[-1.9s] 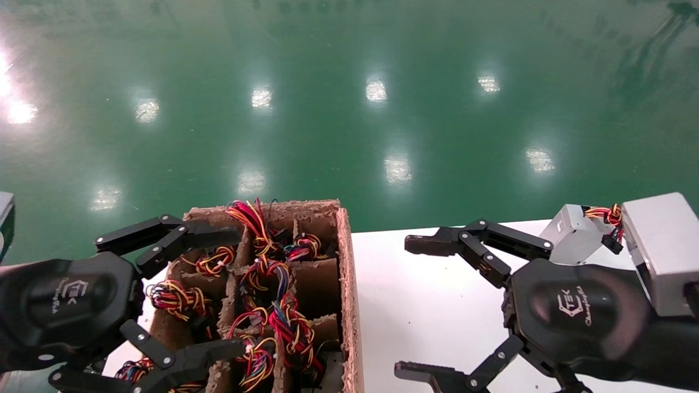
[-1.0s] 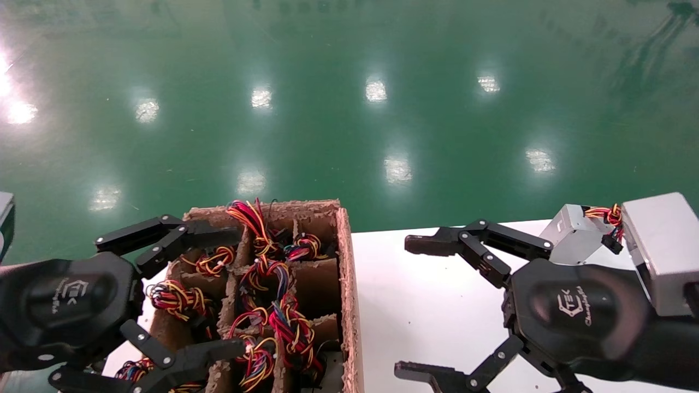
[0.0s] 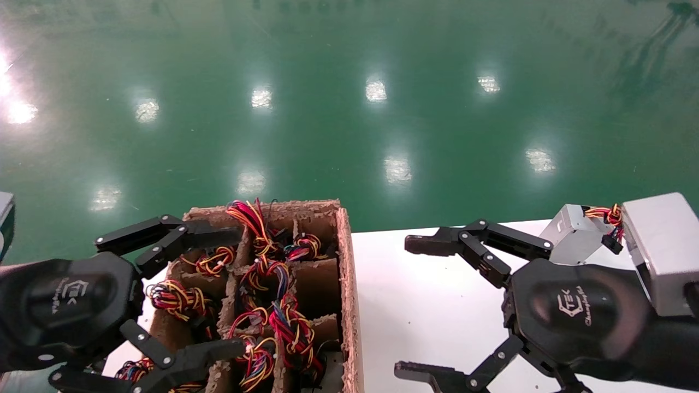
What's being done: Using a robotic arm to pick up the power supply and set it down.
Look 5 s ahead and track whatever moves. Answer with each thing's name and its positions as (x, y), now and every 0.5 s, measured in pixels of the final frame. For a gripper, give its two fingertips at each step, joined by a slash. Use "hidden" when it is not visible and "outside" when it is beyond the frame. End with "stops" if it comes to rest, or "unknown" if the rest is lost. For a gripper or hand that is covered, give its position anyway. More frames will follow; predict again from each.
grey power supply with coloured cables: (312, 254) (312, 254) (312, 254) (312, 254) (312, 254) (311, 251) (319, 219) (327, 187) (374, 104) (469, 138) (503, 187)
robot's left gripper: (243, 346)/(239, 237) (246, 340)/(243, 241) (257, 318)/(254, 254) (262, 294)/(261, 272) (263, 286)/(262, 280) stops
robot's right gripper: (424, 375)/(425, 274) (384, 345)/(394, 262) (308, 287)/(326, 230) (301, 273)/(318, 223) (304, 274)/(319, 231) (304, 258)/(313, 234) (311, 242)/(315, 233) (320, 176)/(324, 169) (402, 3)/outside (498, 49)/(505, 48) (534, 120)/(540, 120)

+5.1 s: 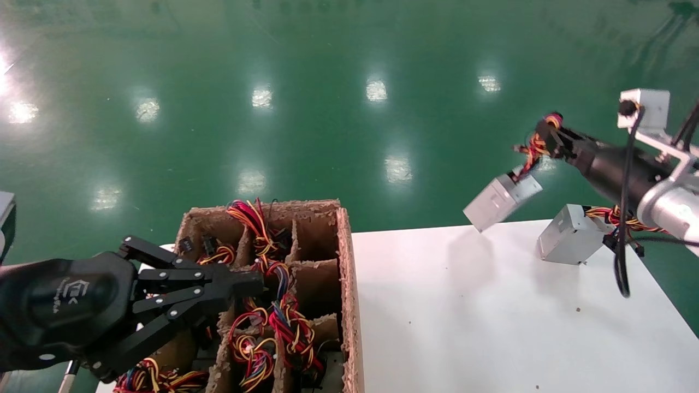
grey power supply with coloured cables: (507, 195) (534, 218) (544, 233) (544, 236) (542, 234) (540, 232) stops
robot's right gripper: (541, 128)/(547, 128) (580, 160)/(586, 161) (592, 175)/(598, 176) (593, 185)/(600, 186) (595, 186)/(602, 188) (588, 185)/(595, 187) (586, 191)/(594, 192) (600, 184)/(615, 187) (607, 166)/(642, 173) (583, 151)/(631, 156) (527, 202)/(568, 199)

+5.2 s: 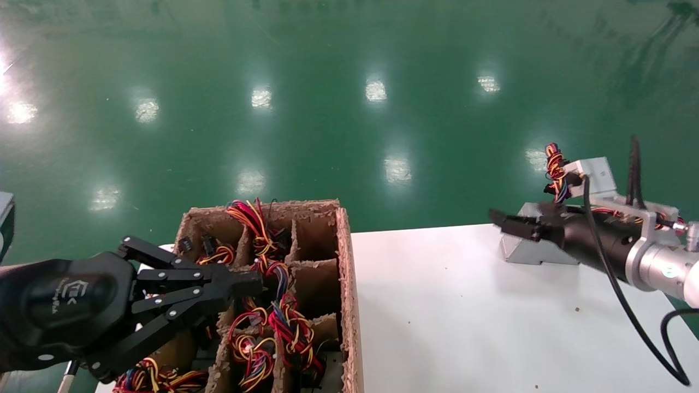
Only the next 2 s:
robot's left gripper: (263, 286)/(262, 280) (263, 286)/(262, 280) (263, 286)/(262, 280) (262, 296)/(260, 270) (255, 323)/(251, 250)
robot's right gripper: (502, 221)/(540, 215) (447, 268)/(475, 245) (414, 326)/(428, 266) (430, 390)/(428, 277) (426, 382)/(426, 276)

